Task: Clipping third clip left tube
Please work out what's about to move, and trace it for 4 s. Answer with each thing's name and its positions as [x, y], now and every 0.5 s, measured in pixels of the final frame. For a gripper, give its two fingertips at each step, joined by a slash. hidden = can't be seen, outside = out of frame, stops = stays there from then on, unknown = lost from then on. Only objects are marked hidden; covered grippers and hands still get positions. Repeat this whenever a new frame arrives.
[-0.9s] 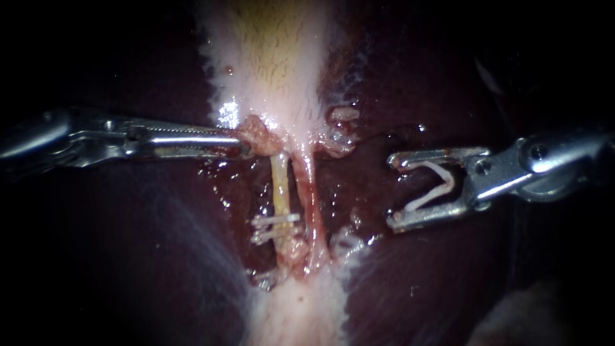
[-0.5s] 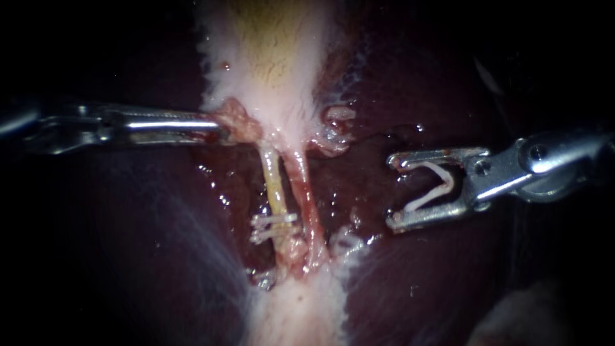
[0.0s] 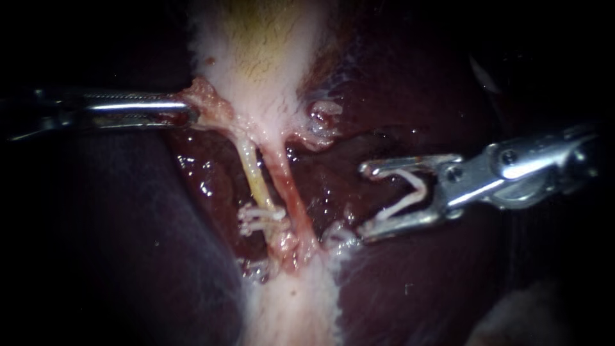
white surgical clip: [399, 193] [311, 193] [289, 186] [283, 177] [263, 175] [247, 170] [240, 169] [250, 139] [261, 132]
yellow duct: [258, 187] [258, 187] [258, 187] [256, 187] [256, 187] [254, 183] [253, 181] [263, 172] [272, 166]
right gripper: [363, 169]/[360, 234] [279, 171]/[265, 227] [263, 164]/[252, 217] [259, 158]/[241, 210] [236, 157]/[224, 203] [218, 154]/[206, 195] [206, 154]/[196, 195] [215, 135]/[209, 154] [227, 132]/[224, 140]

